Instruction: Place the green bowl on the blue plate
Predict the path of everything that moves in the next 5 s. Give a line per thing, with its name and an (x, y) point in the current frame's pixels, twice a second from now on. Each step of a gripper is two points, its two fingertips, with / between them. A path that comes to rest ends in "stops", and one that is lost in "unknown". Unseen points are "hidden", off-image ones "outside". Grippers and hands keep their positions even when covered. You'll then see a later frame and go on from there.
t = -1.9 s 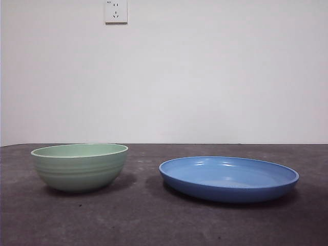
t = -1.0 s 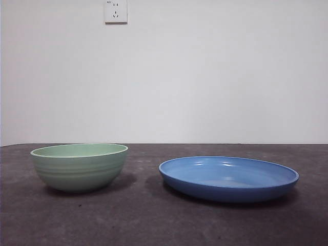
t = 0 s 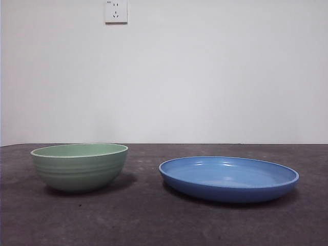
green bowl: (79, 167) (79, 167) (79, 167) (79, 167) (79, 167) (79, 167) (79, 167) (79, 167) (79, 167) (78, 160) (130, 129)
left gripper: outside outside outside outside (16, 52)/(58, 20) (17, 92)/(62, 65) (21, 146)/(69, 125) (29, 164)/(70, 147) (33, 161)/(58, 152) (35, 153)/(44, 150) (90, 122)/(95, 120)

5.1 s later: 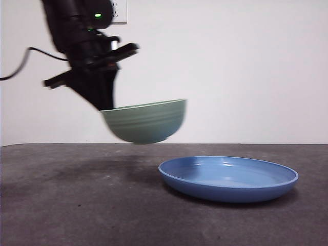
green bowl: (144, 121) (217, 144) (219, 162) stops
left gripper: (105, 114)/(110, 112) (176, 134)/(181, 133) (176, 149)/(183, 149) (158, 130)/(198, 123) (122, 44)/(170, 28) (69, 5)/(110, 0) outside outside outside outside outside
right gripper: outside outside outside outside outside outside outside (280, 49)/(325, 88) (270, 115)/(302, 139) (270, 165)/(292, 176) (271, 173)/(280, 176)

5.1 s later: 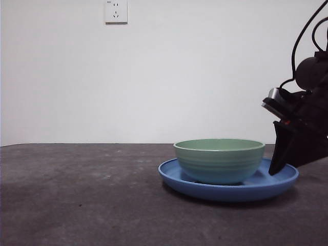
green bowl: (219, 161) (186, 125) (144, 124) (144, 152) (144, 161) stops
blue plate: (229, 178) (192, 139) (149, 140) (149, 169) (149, 178) stops
right gripper: (271, 174)/(277, 175) (236, 136)/(243, 137) (199, 135)/(205, 136) (199, 162)/(205, 163) (202, 140)/(220, 147) (208, 97)/(242, 114) outside outside outside outside outside

